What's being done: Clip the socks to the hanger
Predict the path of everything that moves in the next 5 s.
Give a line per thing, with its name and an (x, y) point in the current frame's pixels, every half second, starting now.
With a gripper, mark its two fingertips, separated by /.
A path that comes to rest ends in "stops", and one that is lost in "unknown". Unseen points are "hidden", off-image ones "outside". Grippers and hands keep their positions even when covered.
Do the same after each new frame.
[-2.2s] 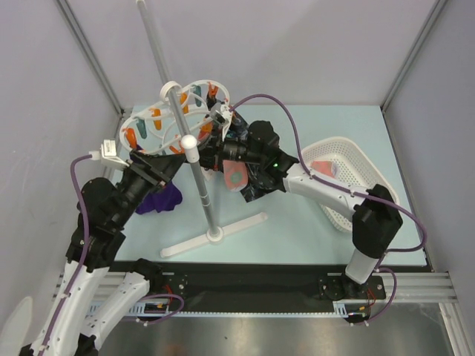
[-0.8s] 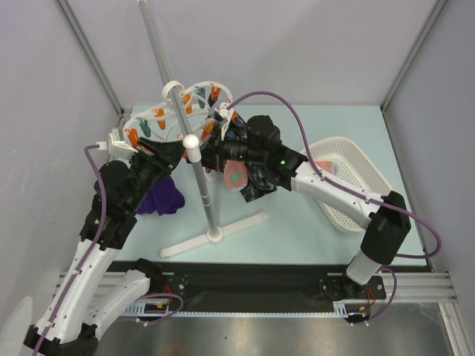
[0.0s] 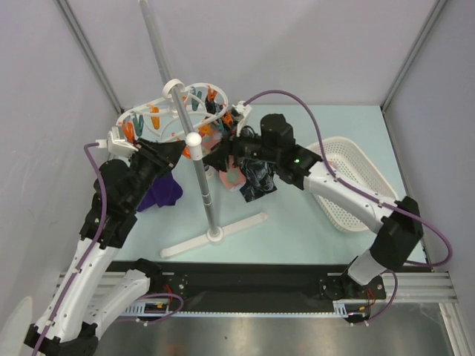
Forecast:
pink sock with green dots: (338, 186) (338, 186) (338, 186) (335, 183) (330, 177) (328, 173) (325, 169) (330, 174) (336, 182) (332, 179) (330, 164)
white round clip hanger: (173, 114) (173, 115) (174, 117) (173, 119) (171, 121) (169, 122) (166, 125) stops
robot's left gripper: (181, 145)/(184, 142) (182, 146)/(185, 143) (183, 146)/(186, 143) (183, 147)/(185, 144) (181, 149)/(183, 146) (175, 151)/(178, 149) (174, 153)/(177, 151) stops
robot's right gripper: (203, 159)/(212, 149) (320, 131)/(334, 134) (344, 179)/(354, 190) (347, 192)/(352, 205) (353, 195)/(353, 195) (345, 159)/(345, 159) (334, 151)/(344, 155) (336, 154)/(353, 163) (357, 176)/(367, 190) (352, 188)/(357, 200) (357, 185)/(357, 185)

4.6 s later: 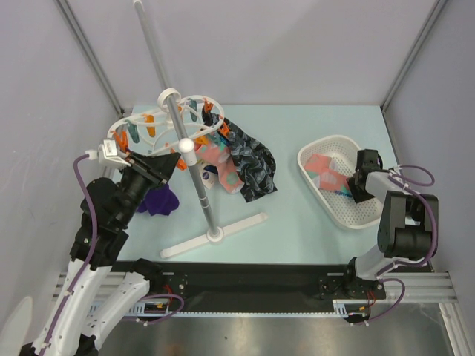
pink sock with green dots: (332, 178) (329, 160) (303, 153) (244, 178) (230, 190) (220, 198) (217, 197) (209, 197) stops
robot's right gripper: (353, 188)/(357, 197) (356, 172)/(356, 172) (292, 146)/(292, 146) (244, 171)/(244, 171) (216, 190)/(216, 190) (208, 191)/(208, 191) (206, 189)/(206, 189) (204, 187)/(204, 187) (202, 185)/(202, 184) (203, 187)/(203, 187) (207, 187)/(207, 187)

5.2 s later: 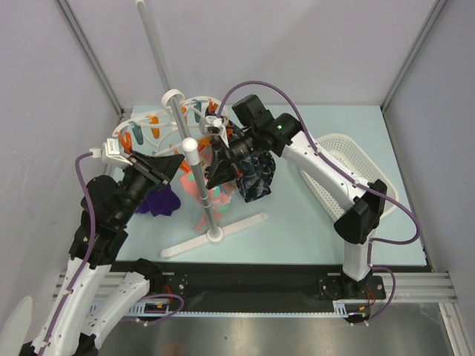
pink sock with green dots: (206, 197) (203, 198) (200, 197) (198, 197) (191, 195) (186, 192) (191, 190) (190, 187) (186, 173) (184, 166) (188, 174)
pink sock with green dots: (222, 163) (222, 163) (222, 163) (222, 163) (220, 164) (219, 164) (222, 163) (220, 163) (214, 163) stops
robot's left gripper: (180, 157)/(182, 156) (180, 158)/(182, 156) (179, 158)/(182, 157) (176, 162)/(182, 158) (163, 172)/(176, 164) (147, 193)/(159, 188) (163, 201)/(172, 198) (189, 209)/(195, 206) (191, 188)/(193, 186) (181, 187)/(192, 182) (185, 210)/(195, 206)
robot's right gripper: (207, 187)/(207, 187) (203, 183)/(203, 183) (198, 177)/(198, 177) (197, 176)/(196, 176) (194, 177)/(194, 167) (221, 169)/(229, 162) (241, 171)/(251, 167) (239, 170)/(251, 168) (216, 148)/(226, 149) (246, 156)/(262, 156) (277, 177)/(299, 176)

